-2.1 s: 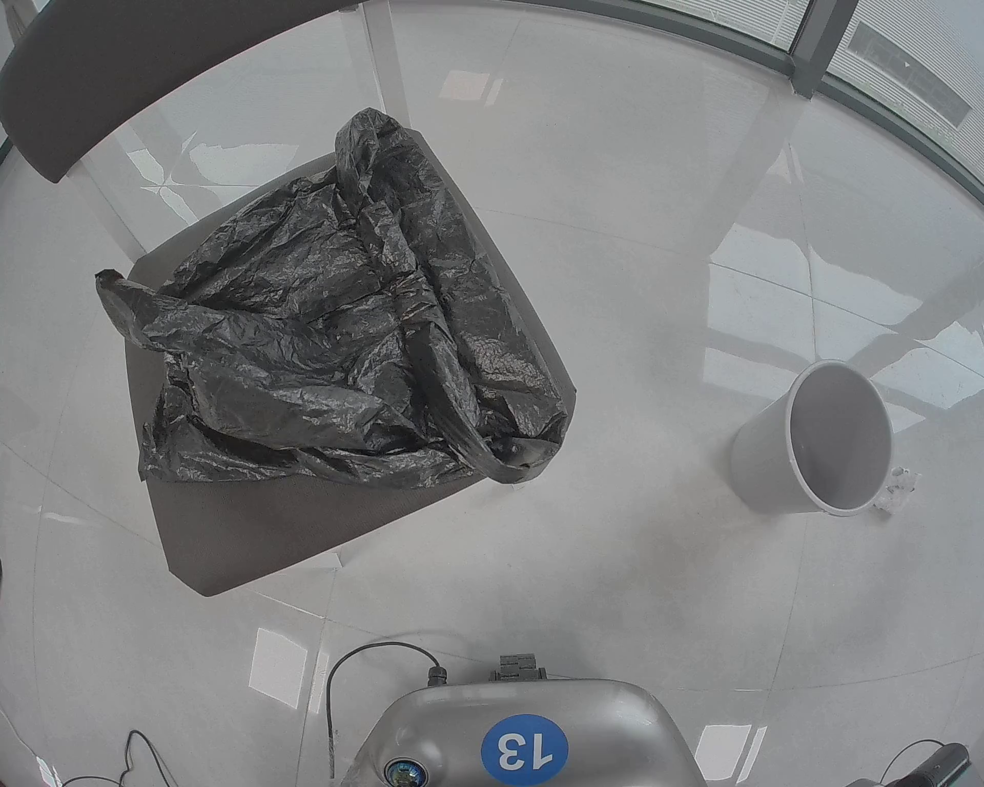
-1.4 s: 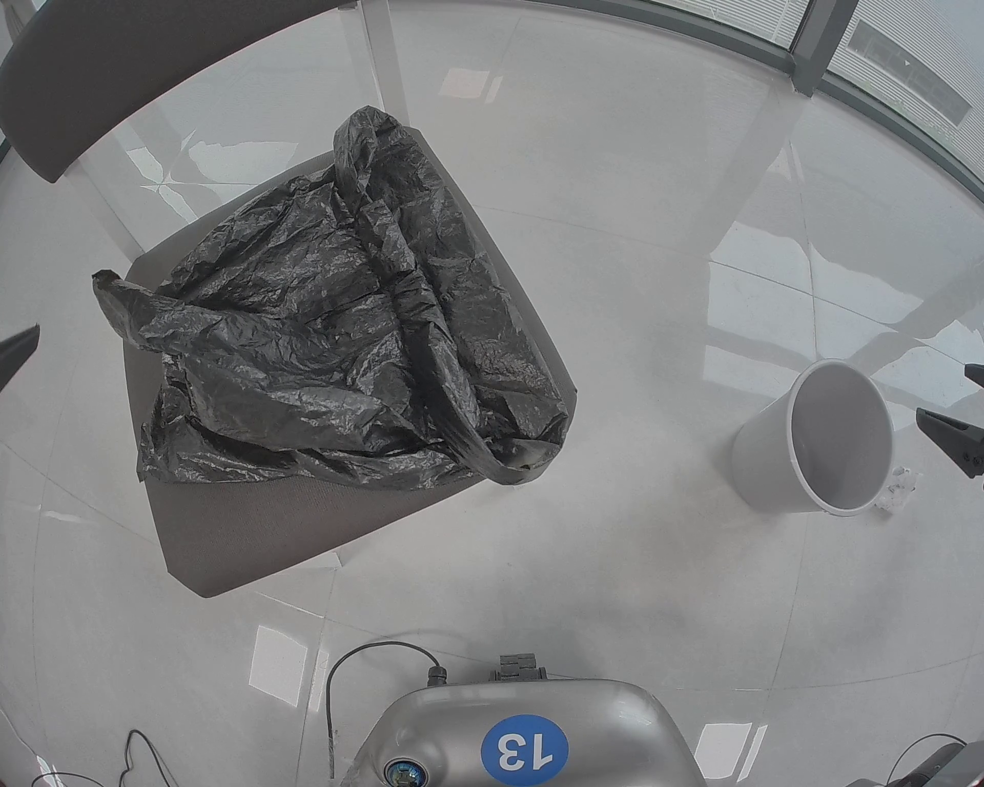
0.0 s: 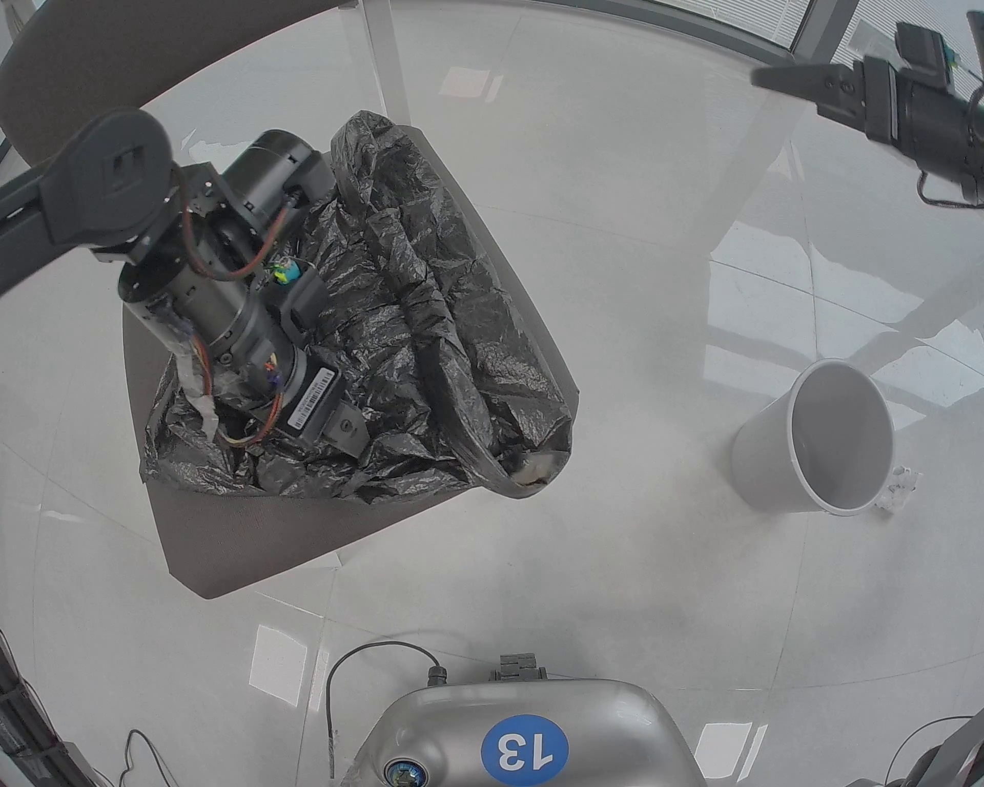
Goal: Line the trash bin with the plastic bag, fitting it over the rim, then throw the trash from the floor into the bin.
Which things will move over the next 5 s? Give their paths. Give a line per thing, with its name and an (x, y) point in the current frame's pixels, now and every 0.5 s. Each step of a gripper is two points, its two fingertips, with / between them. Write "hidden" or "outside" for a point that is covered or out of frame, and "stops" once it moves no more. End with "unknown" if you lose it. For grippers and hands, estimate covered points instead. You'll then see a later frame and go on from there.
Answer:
black plastic bag: (347, 341) (345, 373) (342, 405) (341, 406) (341, 399) stops
robot's left gripper: (281, 411)/(368, 459) (261, 473)/(347, 531) (183, 501)/(283, 550) (211, 367)/(317, 381) (220, 326)/(323, 324) (156, 362)/(253, 369) (175, 383)/(274, 401) (162, 399)/(257, 418) (35, 388)/(111, 386) (41, 346)/(116, 346) outside/(14, 419)
robot's right gripper: (746, 66)/(813, 101) (715, 86)/(784, 121) (798, 133)/(843, 160) (819, 161)/(858, 181) (789, 303)/(838, 280) (741, 475)/(802, 410) (771, 575)/(849, 505) (802, 559)/(882, 522) (889, 517)/(955, 507) (902, 537)/(960, 493) (968, 528)/outside

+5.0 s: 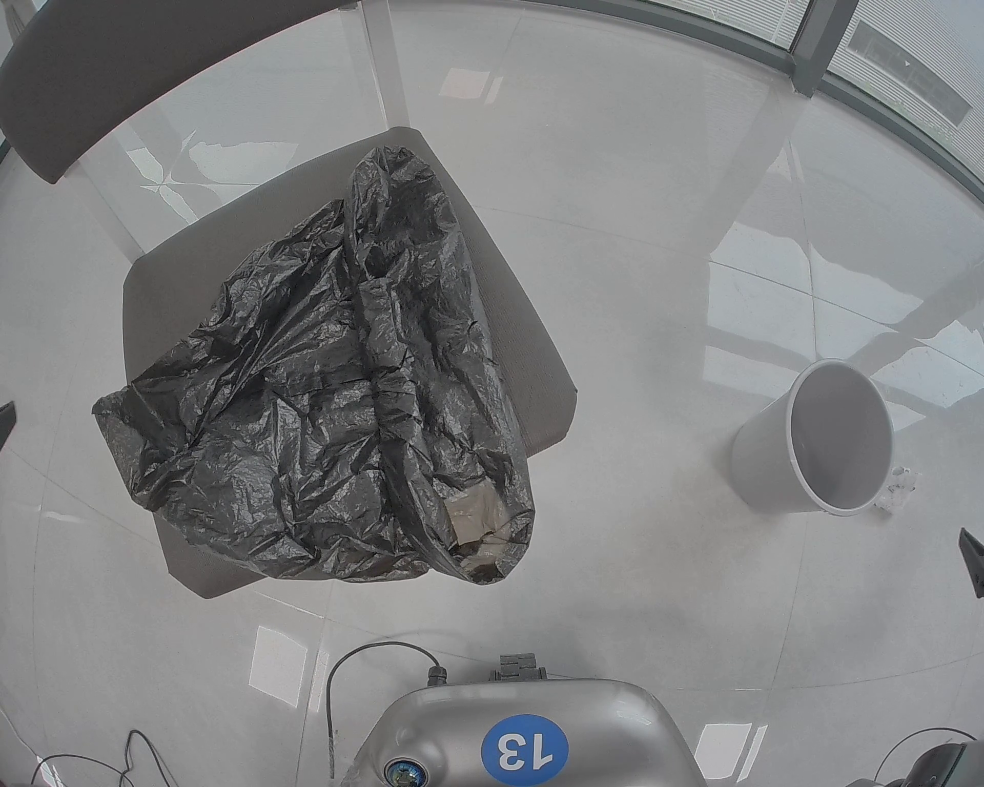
black plastic bag: (338, 398) (338, 398) (338, 398) (338, 398) (337, 398) (322, 399) (276, 404) (274, 409) (274, 409) (274, 409) (283, 412)
robot's left gripper: outside/(14, 419) outside outside/(56, 669) (107, 683)/outside (82, 455)/(141, 601) (158, 435)/(214, 557) (216, 421)/(288, 496) (260, 393)/(339, 428) (291, 418)/(370, 447) (303, 409)/(382, 436) (336, 438)/(339, 439)
robot's right gripper: (968, 528)/outside outside outside (917, 699)/outside (953, 605)/outside (938, 552)/(981, 449) (866, 528)/(909, 456) (783, 512)/(840, 455) (771, 510)/(831, 455) (773, 507)/(833, 452) (773, 502)/(833, 447)

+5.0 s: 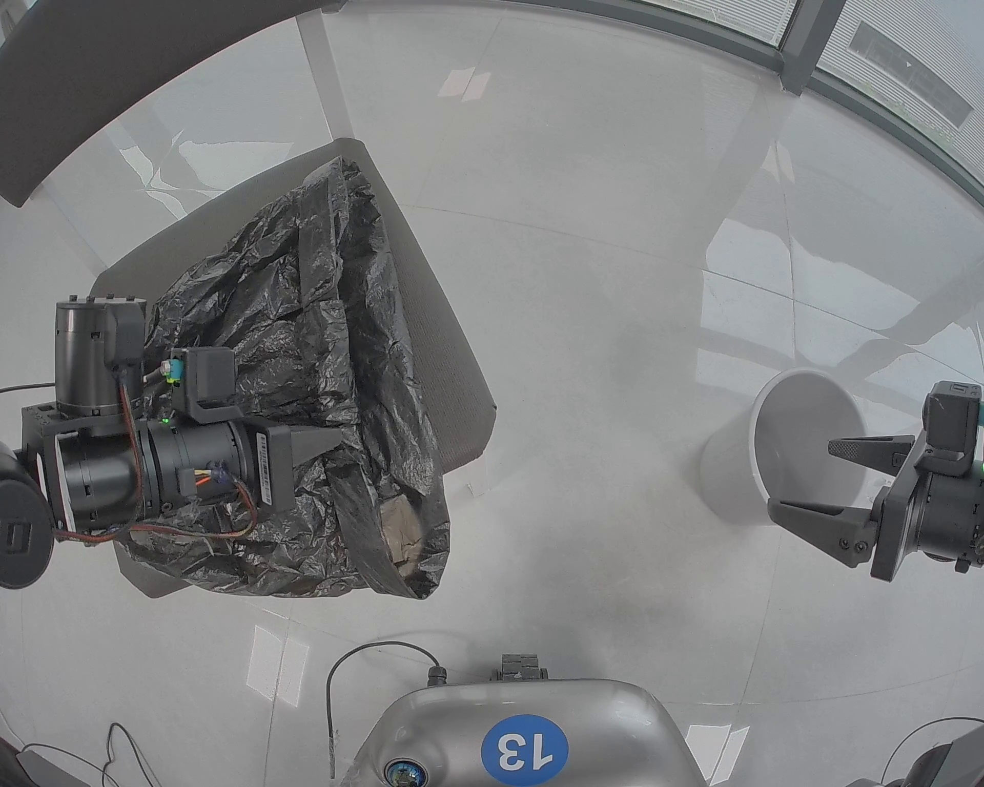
black plastic bag: (283, 412) (277, 397) (281, 405) (287, 402) (291, 399) (284, 397) (264, 395) (271, 400) (277, 405) stops
robot's left gripper: (336, 438)/(339, 439) (309, 399)/(312, 399) (298, 392)/(370, 396) (325, 375)/(403, 379) (372, 379)/(378, 379) (340, 363)/(343, 363) (283, 358)/(286, 358) (285, 353)/(289, 353) (304, 361)/(307, 361) (301, 373)/(304, 373) (301, 372)/(304, 373)
robot's right gripper: (773, 502)/(833, 447) (769, 476)/(830, 425) (759, 471)/(821, 421) (758, 470)/(820, 420) (760, 466)/(822, 418) (734, 435)/(800, 392) (639, 415)/(720, 369) (583, 398)/(672, 354) (438, 360)/(547, 316) (340, 419)/(449, 365) (339, 466)/(440, 408)

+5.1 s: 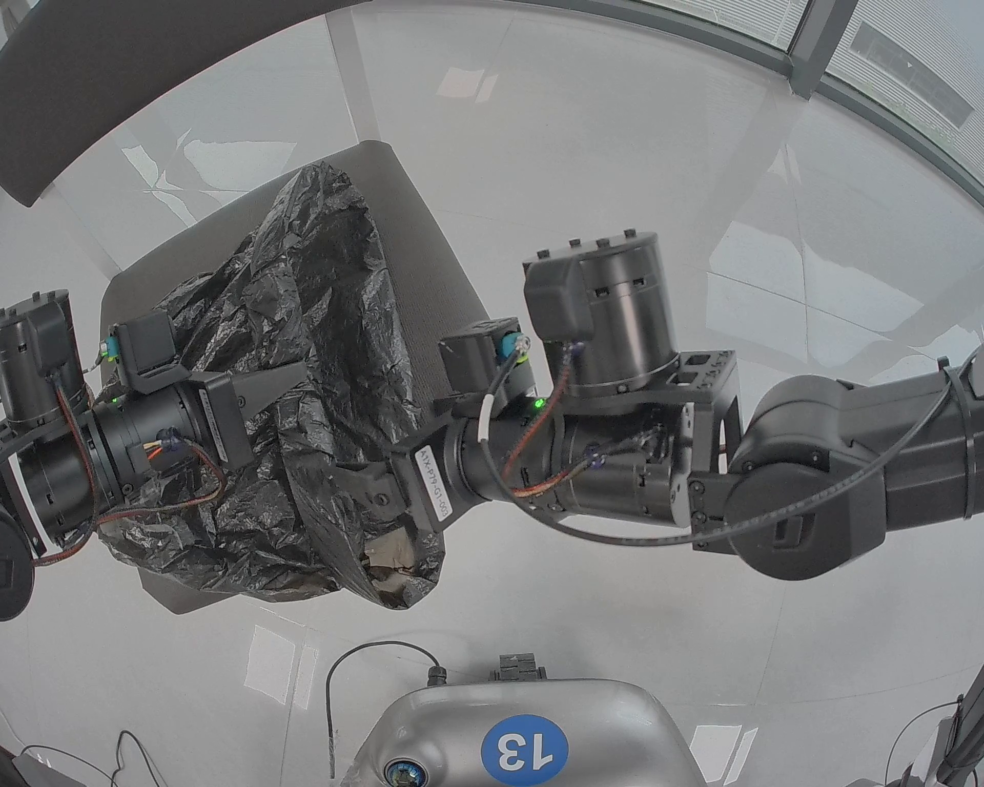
black plastic bag: (280, 410) (278, 407) (275, 401) (274, 402) (268, 407) (264, 412) (262, 413) (262, 412) (285, 401) (326, 384) (366, 366)
robot's left gripper: (301, 373)/(304, 374) (307, 358)/(310, 358) (286, 345)/(289, 345) (280, 348)/(283, 348) (266, 362)/(268, 362) (269, 367)/(272, 367) (272, 367)/(275, 367) (272, 360)/(275, 360) (275, 363)/(278, 363) (333, 340)/(336, 340) (395, 295)/(399, 295)
robot's right gripper: (334, 472)/(435, 414) (324, 492)/(422, 430) (330, 487)/(428, 428) (334, 486)/(431, 428) (342, 484)/(437, 427) (378, 473)/(384, 469) (340, 480)/(390, 448) (324, 498)/(400, 445) (363, 477)/(368, 474) (406, 433)/(411, 431) (522, 374)/(527, 373)

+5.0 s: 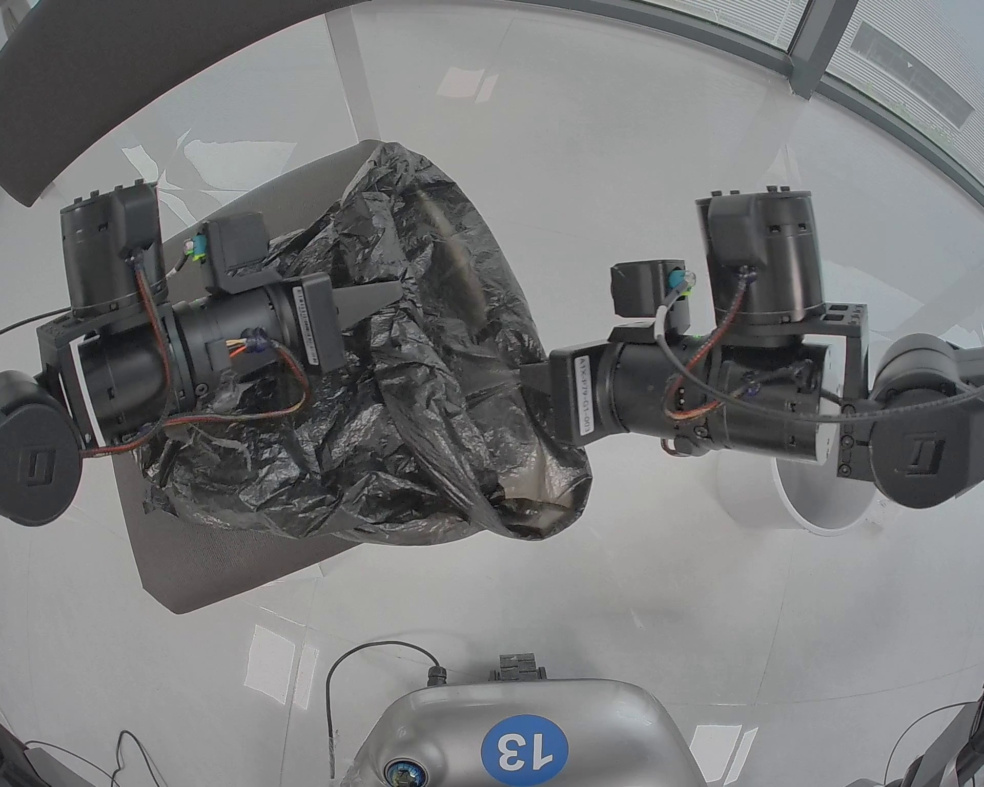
black plastic bag: (366, 366) (387, 387) (387, 384) (374, 378) (358, 370) (342, 373) (333, 378) (355, 398) (408, 440) (468, 420) (482, 359)
robot's left gripper: (395, 295)/(399, 295) (394, 369)/(398, 370) (384, 364)/(388, 365) (385, 339)/(390, 339) (371, 295)/(376, 295) (346, 295)/(350, 295) (336, 313)/(341, 313) (370, 294)/(374, 294) (441, 301)/(447, 301) (540, 305)/(547, 306) (576, 253)/(582, 254)
robot's right gripper: (522, 374)/(527, 373) (533, 373)/(539, 372) (533, 380)/(538, 379) (523, 391)/(528, 389) (521, 393)/(527, 391) (511, 420)/(516, 418) (507, 431)/(513, 428) (531, 422)/(536, 420) (615, 440)/(620, 438) (682, 407)/(686, 406) (723, 383)/(727, 381)

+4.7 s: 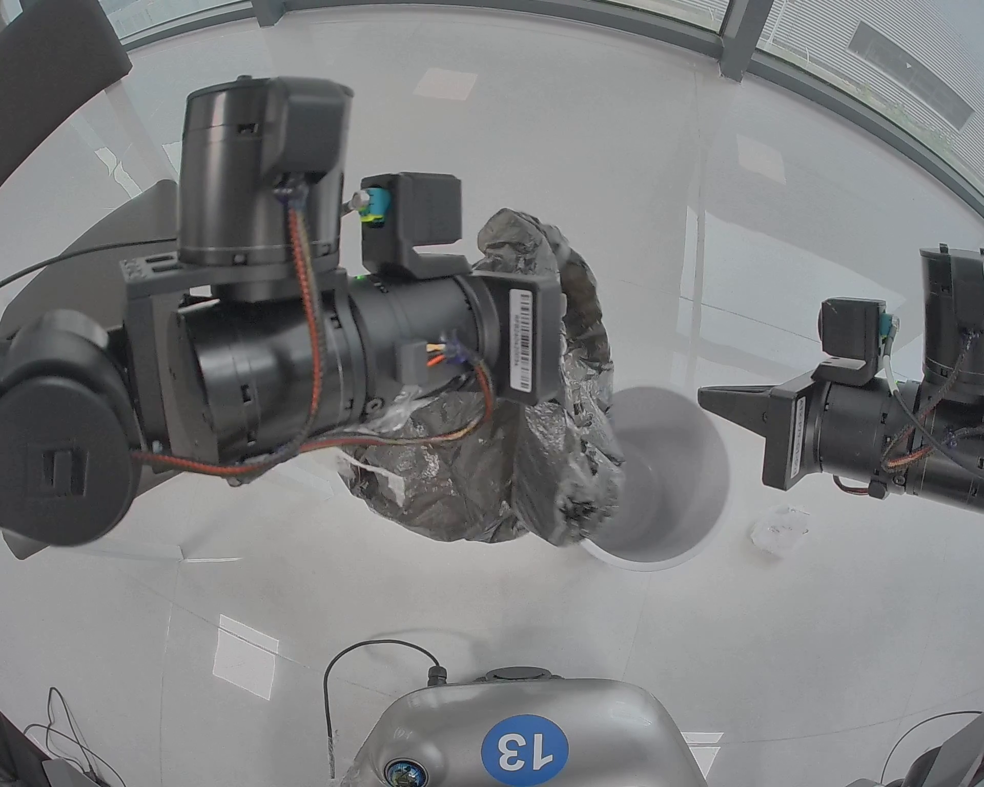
black plastic bag: (489, 392) (477, 337) (476, 277) (489, 226) (513, 194) (536, 163) (592, 166) (650, 237) (674, 343) (682, 454) (644, 495)
robot's left gripper: (556, 306)/(562, 307) (567, 216)/(573, 216) (563, 109)/(570, 108) (610, 55)/(617, 55) (621, 42)/(629, 41) outside outside outside (916, 159)/(924, 160) (926, 314)/(933, 314) (787, 434)/(793, 434)
robot's right gripper: (701, 396)/(705, 395) (724, 385)/(728, 384) (727, 454)/(731, 452) (732, 486)/(736, 484) (758, 443)/(762, 441) (782, 408)/(786, 406) (798, 462)/(801, 460) (805, 472)/(808, 470) (826, 464)/(829, 462) (843, 461)/(847, 459) (854, 467)/(857, 466)

